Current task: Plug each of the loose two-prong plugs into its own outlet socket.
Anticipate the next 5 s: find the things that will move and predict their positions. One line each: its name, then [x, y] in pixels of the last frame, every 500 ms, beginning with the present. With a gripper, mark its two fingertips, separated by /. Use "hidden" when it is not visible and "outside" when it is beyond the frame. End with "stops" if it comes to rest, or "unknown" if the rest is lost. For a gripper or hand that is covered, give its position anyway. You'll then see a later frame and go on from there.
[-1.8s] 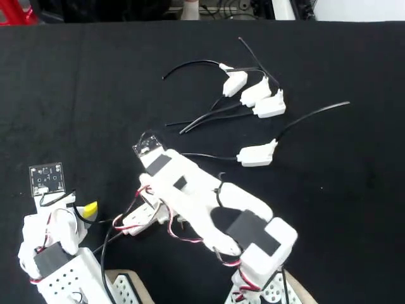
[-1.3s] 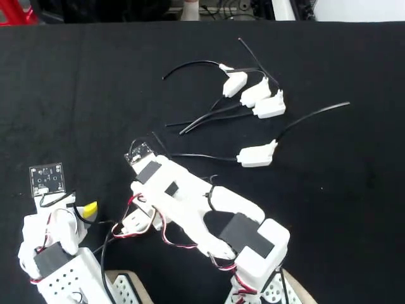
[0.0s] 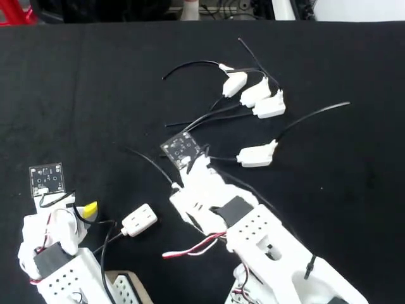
white two-prong plug with black cord: [182, 194] [182, 194] [182, 194] [182, 194] [182, 195] [178, 199] [177, 191] [175, 183] [137, 185] [140, 194] [151, 201]
left gripper: [97, 201]/[66, 206] [97, 201]/[66, 206] [97, 201]/[66, 206] [97, 201]/[66, 206] [97, 201]/[66, 206] [97, 201]/[66, 206] [97, 201]/[66, 206] [97, 201]/[66, 206] [113, 167]/[64, 172] [143, 172]/[94, 163] [114, 172]/[66, 178]
right gripper: [178, 206]/[193, 190] [178, 206]/[193, 189] [176, 205]/[192, 189] [176, 204]/[192, 188] [177, 202]/[190, 190] [172, 204]/[184, 194] [170, 197]/[182, 187] [168, 190]/[180, 179] [128, 193]/[141, 181] [131, 199]/[144, 188] [139, 205]/[154, 196]

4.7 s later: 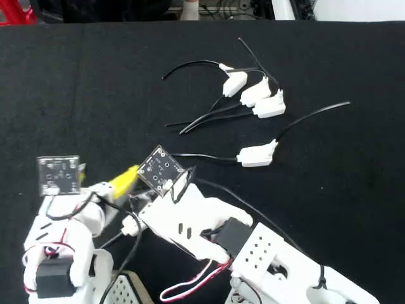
white two-prong plug with black cord: [142, 196] [158, 205] [152, 201] [154, 199] [152, 198] [146, 187] [145, 176] [148, 177] [145, 176] [154, 181] hidden
left gripper: [139, 165]/[85, 164] [92, 178]/[50, 189] [96, 185]/[56, 193] [97, 186]/[56, 194] [99, 186]/[59, 193] [103, 187]/[63, 192] [142, 200]/[103, 192] [142, 186]/[96, 182] [140, 184]/[94, 181] [134, 179]/[86, 180] [123, 200]/[87, 197]
right gripper: [131, 199]/[146, 189] [146, 210]/[161, 203] [140, 204]/[157, 198] [142, 199]/[159, 196] [140, 199]/[157, 196] [133, 189]/[151, 184] [128, 171]/[137, 166] [132, 170]/[141, 164] [128, 170]/[138, 163] [141, 180]/[156, 176] [160, 188]/[176, 182]

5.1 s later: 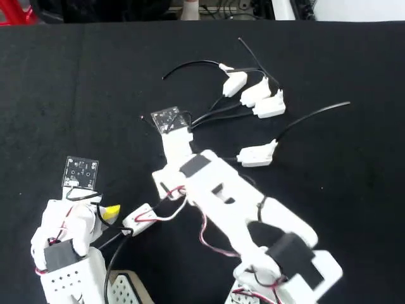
white two-prong plug with black cord: hidden [177, 182] [178, 187] [178, 194] [173, 196] [165, 195] [174, 202] [178, 208] [178, 211] [181, 218] [179, 219]
left gripper: [120, 205]/[87, 202] [120, 205]/[87, 202] [120, 205]/[87, 202] [120, 205]/[87, 202] [119, 199]/[84, 198] [119, 189]/[80, 190] [115, 189]/[77, 190] [114, 195]/[78, 194] stops
right gripper: [164, 189]/[180, 183] [168, 189]/[184, 181] [169, 192]/[185, 183] [169, 197]/[184, 188] [164, 199]/[179, 190] [156, 200]/[170, 189] [166, 208]/[179, 196] [172, 213]/[186, 202] [171, 213]/[187, 200] [175, 214]/[190, 200] [175, 214]/[190, 200]

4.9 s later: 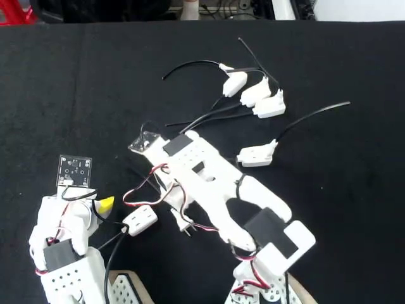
white two-prong plug with black cord: [180, 218] [176, 223] [173, 224] [171, 225] [171, 225] [171, 226] [172, 227] [178, 230] [181, 229] stops
right gripper: [175, 212]/[190, 199] [172, 220]/[187, 206] [169, 222]/[184, 208] [167, 224]/[181, 210] [165, 225]/[180, 211] [164, 233]/[178, 219] [165, 235]/[179, 221] [169, 238]/[184, 223] [175, 236]/[189, 222] stops

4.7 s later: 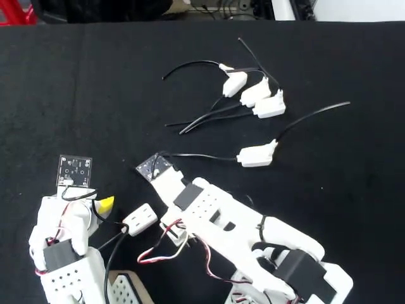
white two-prong plug with black cord: [182, 229] [182, 225] [182, 220] [185, 214] [191, 206] [194, 202] [197, 202] stops
right gripper: [177, 239]/[190, 223] [177, 235]/[191, 219] [176, 231]/[191, 215] [180, 225]/[195, 208] [187, 217]/[201, 200] [191, 212]/[205, 196] [193, 212]/[206, 196] [195, 212]/[208, 197] [194, 208]/[207, 196] stops

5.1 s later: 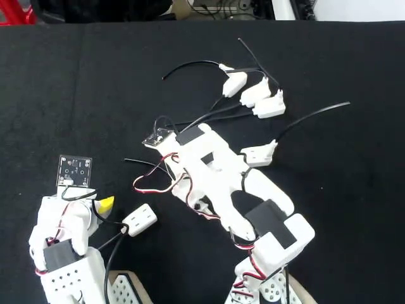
white two-prong plug with black cord: [199, 203] [200, 205] [202, 208] [197, 200] [173, 176] [134, 204] [135, 208] [144, 211] [147, 208] [149, 201] [148, 204]
left gripper: [114, 196]/[80, 195] [114, 196]/[80, 195] [114, 196]/[80, 195] [114, 196]/[79, 195] [114, 190]/[77, 191] [118, 168]/[70, 175] [135, 177]/[89, 172] [135, 173]/[84, 173] [109, 174]/[62, 181] stops
right gripper: [192, 207]/[204, 196] [193, 209]/[204, 198] [194, 210]/[205, 199] [189, 203]/[200, 192] [167, 184]/[179, 172] [130, 212]/[142, 199] [131, 215]/[144, 204] [139, 217]/[153, 208] [139, 212]/[155, 205] [141, 203]/[157, 196] [139, 207]/[155, 199]

